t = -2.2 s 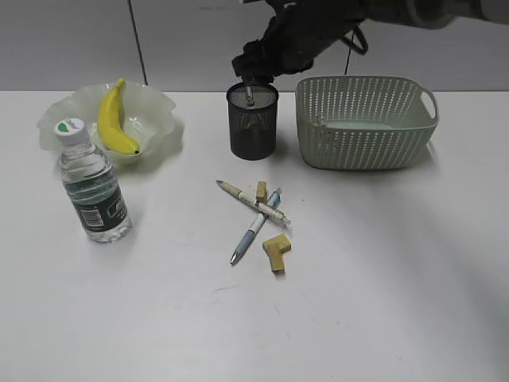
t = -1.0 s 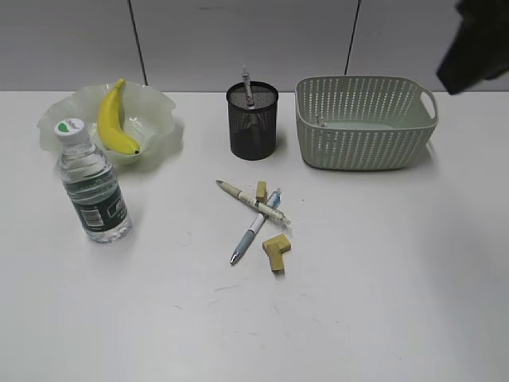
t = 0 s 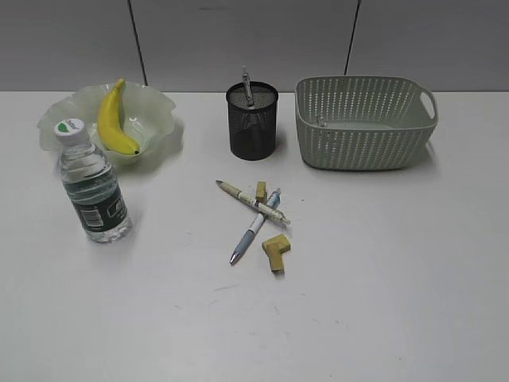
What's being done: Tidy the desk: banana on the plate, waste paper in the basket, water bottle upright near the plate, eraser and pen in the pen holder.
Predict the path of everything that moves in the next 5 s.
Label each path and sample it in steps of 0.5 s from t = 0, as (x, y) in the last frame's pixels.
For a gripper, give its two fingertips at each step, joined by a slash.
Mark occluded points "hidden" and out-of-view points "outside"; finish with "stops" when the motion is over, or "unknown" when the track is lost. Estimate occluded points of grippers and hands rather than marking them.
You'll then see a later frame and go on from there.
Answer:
cream pen: (253, 202) (253, 202) (253, 202) (253, 202) (253, 202) (253, 202) (253, 202) (257, 197) (262, 142) (239, 38) (228, 53)
robot's left gripper: outside outside (47, 77)/(70, 106) (192, 93)/(198, 126) (235, 153)/(226, 181) (245, 183)/(236, 204) (253, 193)/(245, 212) (254, 199)/(252, 205) (266, 147)/(266, 153) (240, 18)/(245, 21) (227, 52)/(233, 52)

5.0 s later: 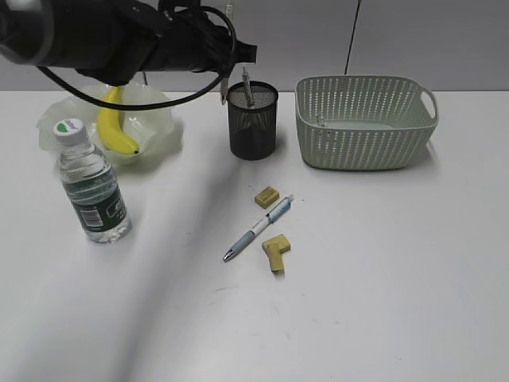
cream pen: (227, 54) (236, 53) (245, 55) (253, 76) (260, 107) (261, 112) (261, 112) (261, 112) (261, 112) (261, 112) hidden
robot's left gripper: (228, 49)/(234, 50) (237, 52)/(242, 53) (247, 51)/(252, 51) (245, 59)/(264, 65) (244, 1)/(272, 7) outside (97, 65)/(122, 77) outside outside stops
robot's right gripper: outside outside outside outside outside outside outside outside outside (417, 171)/(448, 164) (260, 156)/(300, 159)

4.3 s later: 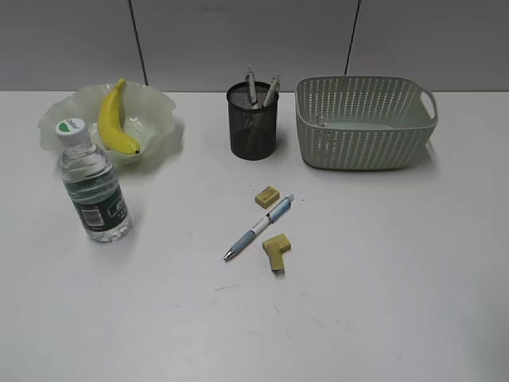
blue and white pen: (258, 228) (258, 228) (258, 228) (258, 228) (258, 228) (258, 228) (258, 228) (258, 228) (255, 228) (255, 228) (272, 187)
yellow eraser: (267, 197) (267, 197) (267, 197) (267, 197) (267, 197) (267, 197) (267, 197) (267, 197) (265, 197) hidden (249, 196)
robot's right gripper: outside (302, 153)/(334, 151) (235, 170)/(275, 181) (241, 215)/(276, 226) (252, 221)/(283, 231) (261, 220)/(273, 224) (251, 162)/(252, 162) (243, 190)/(274, 199) (243, 212)/(269, 220) (252, 220)/(260, 222) (267, 189)/(276, 191)

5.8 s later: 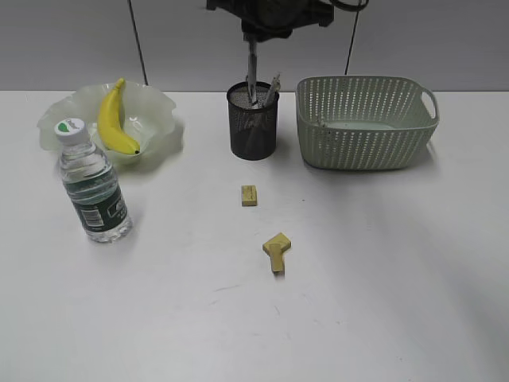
blue and white pen: (252, 54) (243, 44) (244, 71) (247, 97) (247, 104) stops
robot's left gripper: outside outside outside outside outside outside outside outside outside (45, 133)/(64, 140) (227, 175)/(250, 178)
robot's right gripper: (249, 32)/(258, 33) (236, 30)/(244, 29) (237, 71)/(244, 69) (230, 75)/(256, 72) (266, 60)/(294, 55) (313, 61)/(343, 51) (447, 135)/(484, 120) (384, 145)/outside outside stops

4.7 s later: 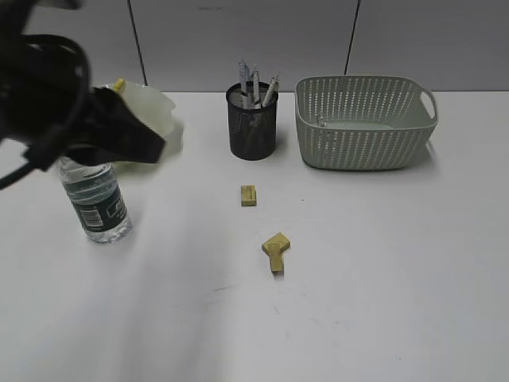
yellow eraser: (276, 258) (276, 258) (276, 258) (276, 258) (271, 232) (263, 193) (256, 149) (255, 62) (262, 68) (261, 86) hidden
robot's left gripper: (143, 145)/(161, 152) (260, 199)/(287, 200) (258, 237)/(285, 239) (263, 254)/(290, 258) (269, 252)/(280, 254) (265, 246)/(273, 248) (251, 141)/(259, 141) (252, 50)/(259, 49) (259, 64)/(265, 63) (254, 80)/(260, 80) (246, 75)/(266, 76)

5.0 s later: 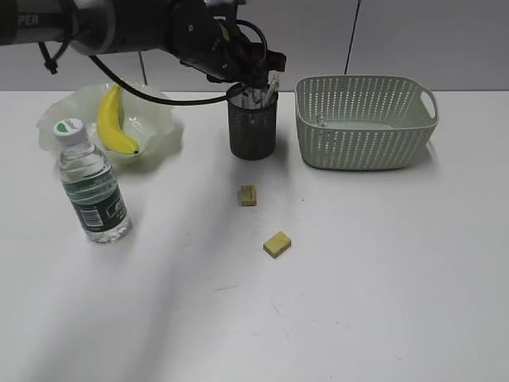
robot's left gripper: (246, 75)/(266, 76) (204, 8)/(229, 8) outside outside outside stops
robot's right gripper: outside outside outside outside outside outside outside (410, 74)/(445, 58) (389, 50)/(423, 33) (387, 36)/(422, 18) (328, 88)/(355, 70)

